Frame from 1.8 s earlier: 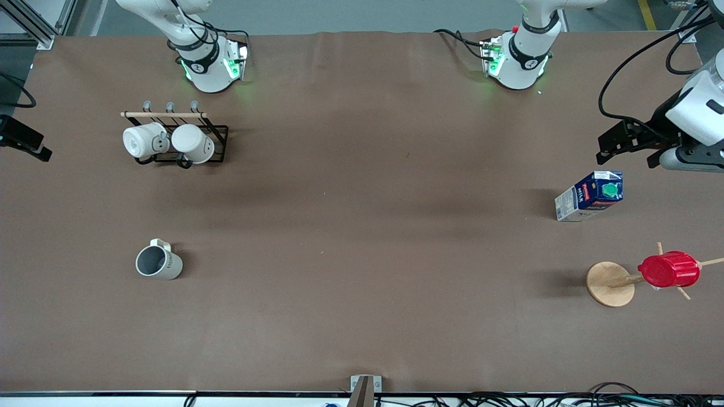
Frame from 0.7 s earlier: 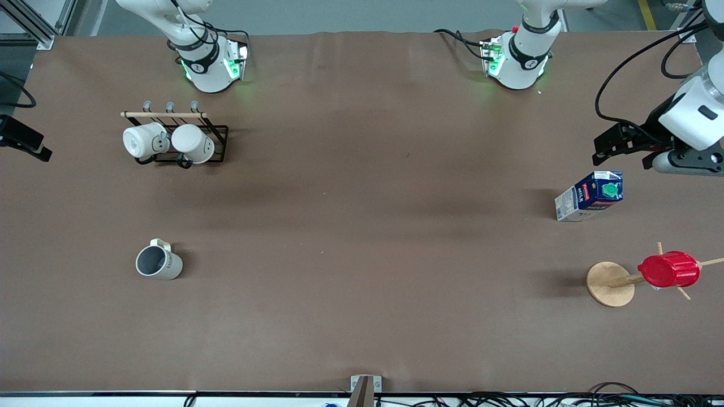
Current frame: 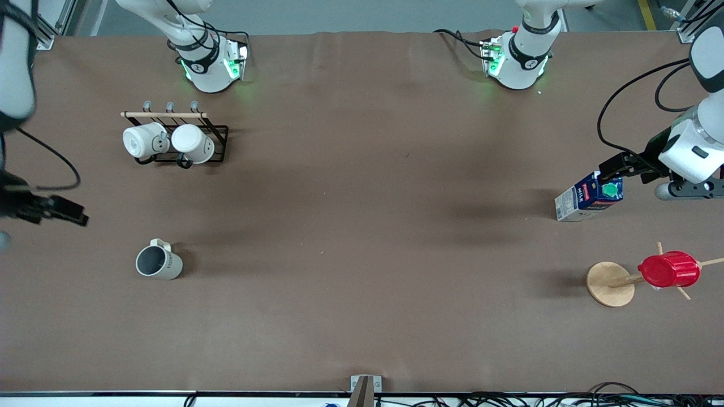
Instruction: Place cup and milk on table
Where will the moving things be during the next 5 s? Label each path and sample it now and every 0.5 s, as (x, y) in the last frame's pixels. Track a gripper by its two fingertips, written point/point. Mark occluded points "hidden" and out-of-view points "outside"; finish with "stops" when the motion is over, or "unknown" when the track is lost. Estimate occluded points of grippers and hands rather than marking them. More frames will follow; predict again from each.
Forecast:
grey mug: (159, 260) (159, 260) (159, 260) (159, 260) (160, 261) (183, 259) (233, 250) (324, 223) (352, 217) (358, 215) (359, 216)
robot's left gripper: (601, 182)/(641, 180) (602, 184)/(639, 181) (606, 186)/(642, 182) (603, 185)/(637, 181) (599, 185)/(635, 181) (591, 189)/(625, 186) (590, 188)/(623, 185) (589, 187)/(622, 185) stops
robot's right gripper: (41, 219)/(84, 221) (96, 262)/(132, 259) (123, 266)/(155, 262) (130, 268)/(161, 264) (140, 268)/(152, 266) (147, 267)/(148, 267) (223, 255)/(224, 255) (311, 227)/(313, 227) (338, 220)/(339, 220) (345, 215)/(346, 215) (346, 217)/(351, 217)

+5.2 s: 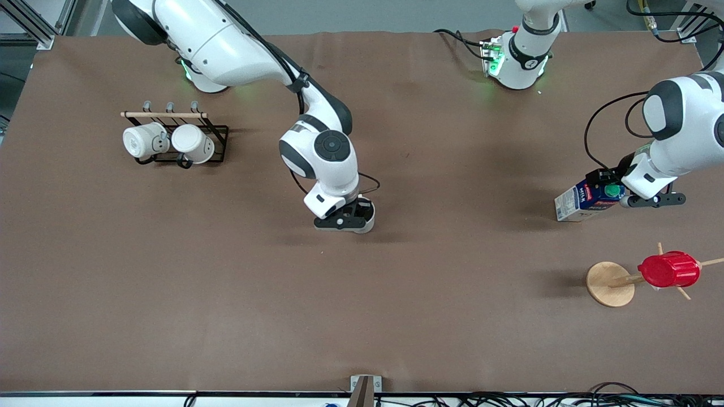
blue and white milk carton: (589, 197) (592, 201) (569, 210) (508, 214) (442, 210) (414, 208) (401, 210) stops
robot's left gripper: (590, 184)/(615, 182) (591, 186)/(614, 185) (569, 193)/(593, 195) (505, 193)/(530, 197) (437, 190)/(461, 193) (405, 190)/(429, 190) (389, 195)/(412, 195) (392, 199)/(415, 198) (393, 199)/(416, 200) (390, 201)/(419, 202) (403, 188)/(440, 187)
robot's right gripper: (340, 220)/(355, 220) (275, 234)/(310, 241) (118, 227)/(161, 239) (17, 160)/(63, 170) (27, 144)/(73, 152) stops

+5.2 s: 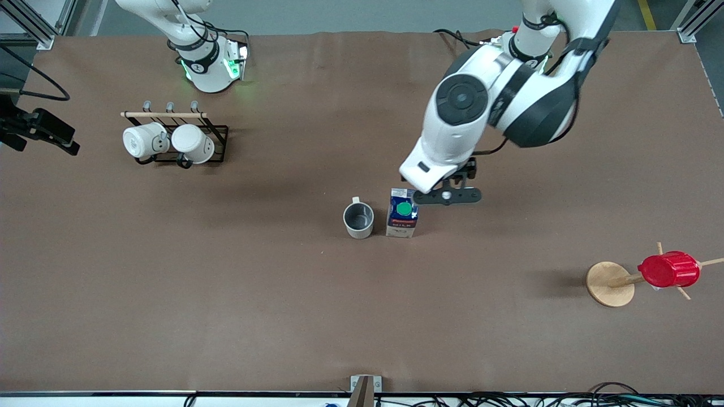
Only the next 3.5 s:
robot's left gripper: (415, 182)/(454, 180) (453, 184)/(494, 181) (491, 188)/(533, 188) (529, 181)/(572, 183) (558, 148)/(602, 150) (561, 158)/(606, 162) (573, 159)/(619, 162) (574, 156)/(620, 159)

